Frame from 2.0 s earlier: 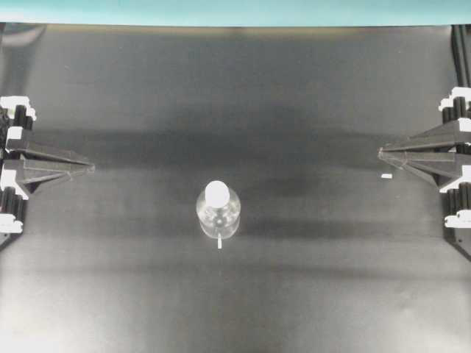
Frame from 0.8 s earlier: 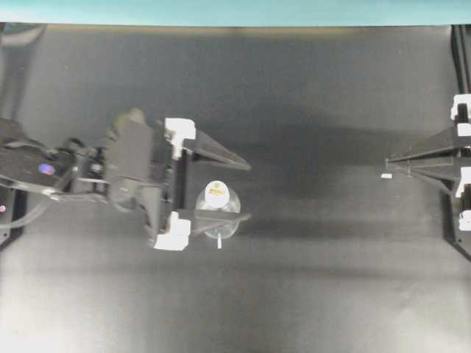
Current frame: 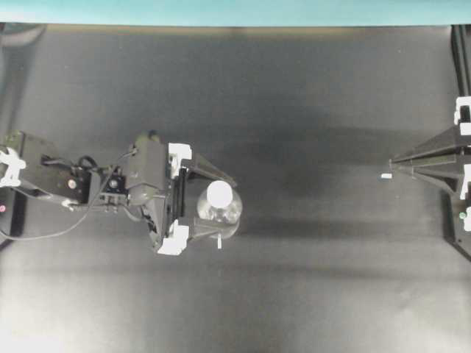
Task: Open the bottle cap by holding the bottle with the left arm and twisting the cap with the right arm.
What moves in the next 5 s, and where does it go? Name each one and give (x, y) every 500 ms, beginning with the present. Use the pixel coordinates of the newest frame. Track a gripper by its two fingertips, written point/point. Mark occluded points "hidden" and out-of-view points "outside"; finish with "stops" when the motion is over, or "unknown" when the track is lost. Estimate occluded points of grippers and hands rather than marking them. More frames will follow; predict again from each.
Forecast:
robot's left gripper: (244, 176)/(243, 226) (245, 188)/(244, 236) (238, 198)/(237, 243) (236, 202)/(236, 240) (236, 201)/(235, 239) stops
robot's right gripper: (398, 169)/(398, 162) (398, 169)/(397, 162) (398, 169)/(398, 163) (397, 180)/(396, 170) (374, 206)/(379, 162) (295, 205)/(316, 164) (224, 207)/(257, 169) (196, 208)/(232, 173) (206, 201)/(225, 182) (213, 203)/(222, 179) (218, 205)/(211, 180)

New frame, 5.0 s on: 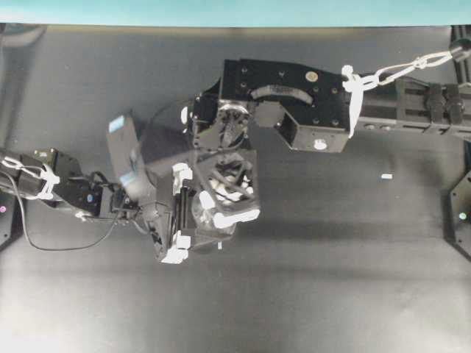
robot's right gripper: (218, 205)/(211, 180) (223, 205)/(211, 181) (224, 205)/(211, 181) (234, 217)/(215, 169) (226, 204)/(240, 152) (198, 203)/(229, 162) (195, 206)/(226, 168) (208, 200)/(224, 179) (219, 203)/(226, 178) (226, 213)/(218, 188) (224, 206)/(210, 183)

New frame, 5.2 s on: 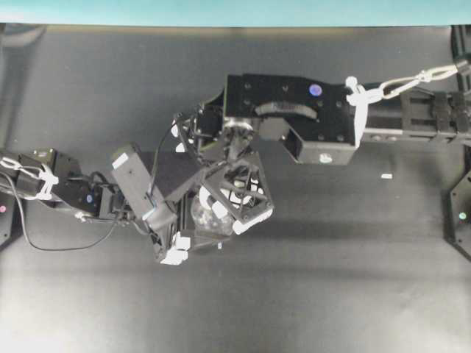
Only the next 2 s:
robot's right gripper: (225, 206)/(211, 184) (226, 216)/(212, 193) (227, 235)/(203, 185) (229, 225)/(209, 168) (252, 225)/(243, 165)

